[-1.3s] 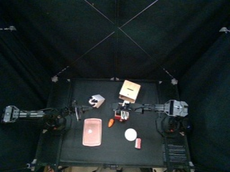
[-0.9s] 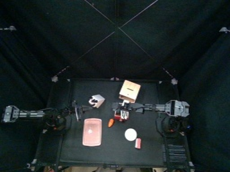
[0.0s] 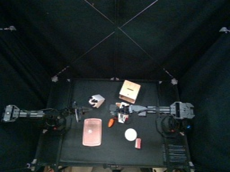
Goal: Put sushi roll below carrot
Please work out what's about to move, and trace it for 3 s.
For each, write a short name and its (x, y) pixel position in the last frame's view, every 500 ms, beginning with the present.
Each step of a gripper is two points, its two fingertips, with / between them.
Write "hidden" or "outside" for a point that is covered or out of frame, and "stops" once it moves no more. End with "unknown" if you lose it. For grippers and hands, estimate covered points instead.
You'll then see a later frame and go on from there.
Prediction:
sushi roll: (120, 112) (113, 118) (112, 127) (113, 134) (115, 135) stops
robot's left gripper: (91, 110)/(91, 110) (90, 115)/(90, 116) stops
robot's right gripper: (116, 119)/(117, 113) (108, 126)/(110, 120) (106, 134)/(108, 127) (109, 141)/(110, 135) (111, 140)/(112, 134) stops

